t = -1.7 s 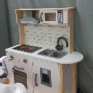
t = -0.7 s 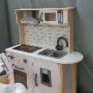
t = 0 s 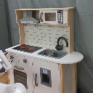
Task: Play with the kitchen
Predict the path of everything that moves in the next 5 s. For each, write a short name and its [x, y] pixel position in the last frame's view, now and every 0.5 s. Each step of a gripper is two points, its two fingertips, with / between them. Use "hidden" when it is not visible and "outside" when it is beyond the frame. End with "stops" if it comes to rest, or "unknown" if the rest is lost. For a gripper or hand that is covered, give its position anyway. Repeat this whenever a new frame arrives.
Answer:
gripper: [8, 53]/[12, 60] [6, 53]/[12, 59] [6, 53]/[12, 58] [6, 53]/[12, 58] [8, 54]/[13, 57] [9, 55]/[14, 57] [8, 57]/[14, 58] [8, 57]/[14, 58] [9, 56]/[15, 58] [5, 59]/[10, 60] [4, 55]/[10, 57]

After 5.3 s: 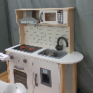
gripper: [5, 53]/[10, 55] [5, 49]/[10, 51] [5, 47]/[10, 48] [7, 43]/[12, 45] [11, 37]/[15, 39] [16, 30]/[20, 32] [22, 25]/[25, 27] [25, 25]/[29, 26] [27, 24]/[32, 25] [30, 24]/[35, 24] [33, 23]/[38, 23]

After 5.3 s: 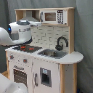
gripper: [35, 23]/[41, 23] [38, 22]/[44, 23] [39, 21]/[45, 22] [39, 21]/[46, 21] [39, 20]/[45, 21] [35, 21]/[41, 21] [34, 22]/[39, 23] [39, 22]/[44, 23] [40, 21]/[46, 22] [36, 23]/[41, 25] [35, 25]/[39, 28]

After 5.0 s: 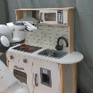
gripper: [35, 25]/[39, 28] [33, 27]/[37, 30] [32, 28]/[35, 33] [33, 29]/[34, 35] [33, 30]/[34, 36] [34, 32]/[34, 39] [36, 35]/[34, 43] [37, 38]/[33, 46] [38, 40]/[33, 48] [41, 43]/[35, 50] [44, 43]/[37, 49]

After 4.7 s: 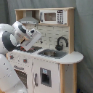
small steel pot: [49, 54] [49, 54] [49, 54] [49, 54] [50, 54] [50, 54] [50, 54] [50, 52] [49, 50] [48, 49] [46, 48]
gripper: [42, 43]/[35, 50] [45, 44]/[38, 49] [50, 48]/[42, 52] [51, 51]/[43, 54] [52, 53]/[44, 56] [50, 54]/[42, 57] [49, 54]/[42, 57] [45, 54]/[45, 54] [43, 51]/[43, 51] [41, 50]/[41, 50] [40, 49]/[40, 49]

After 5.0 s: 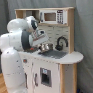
small steel pot: [46, 48] [45, 46] [42, 45] [37, 43] [33, 42] [30, 42] [28, 42] [27, 42] [27, 42] stops
gripper: [40, 49]/[40, 49] [39, 48]/[39, 48] [35, 46]/[35, 46] [31, 45]/[31, 45] [27, 43]/[27, 43] [24, 43]/[24, 43] [22, 43]/[22, 43] [21, 43]/[21, 43] stops

